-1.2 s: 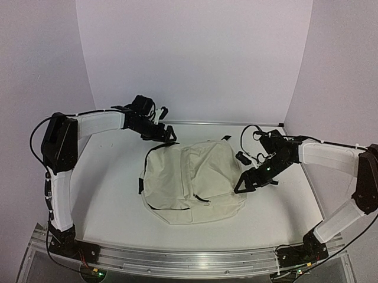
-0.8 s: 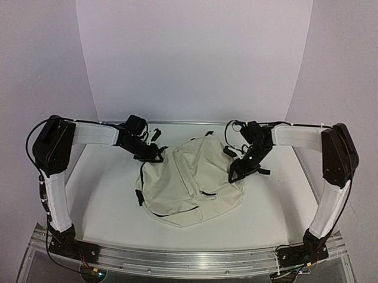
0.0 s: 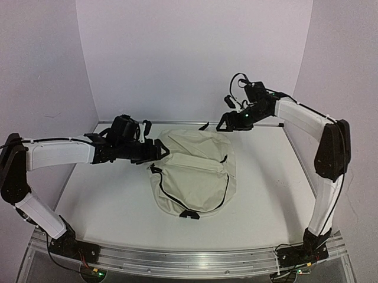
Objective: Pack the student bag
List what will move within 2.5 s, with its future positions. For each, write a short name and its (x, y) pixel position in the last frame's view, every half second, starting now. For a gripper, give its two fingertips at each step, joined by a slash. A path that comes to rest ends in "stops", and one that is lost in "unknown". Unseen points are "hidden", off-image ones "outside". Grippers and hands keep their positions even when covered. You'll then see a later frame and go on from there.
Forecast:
left gripper: (169, 154)/(169, 152) (170, 172)/(170, 170) (169, 186)/(169, 183) (159, 177)/(160, 175) (164, 178)/(166, 175) (180, 185)/(181, 182)
right gripper: (216, 129)/(217, 131) (219, 163)/(225, 165) (223, 187)/(231, 188) (230, 156)/(233, 158) (228, 169)/(238, 171) (225, 173)/(235, 175)

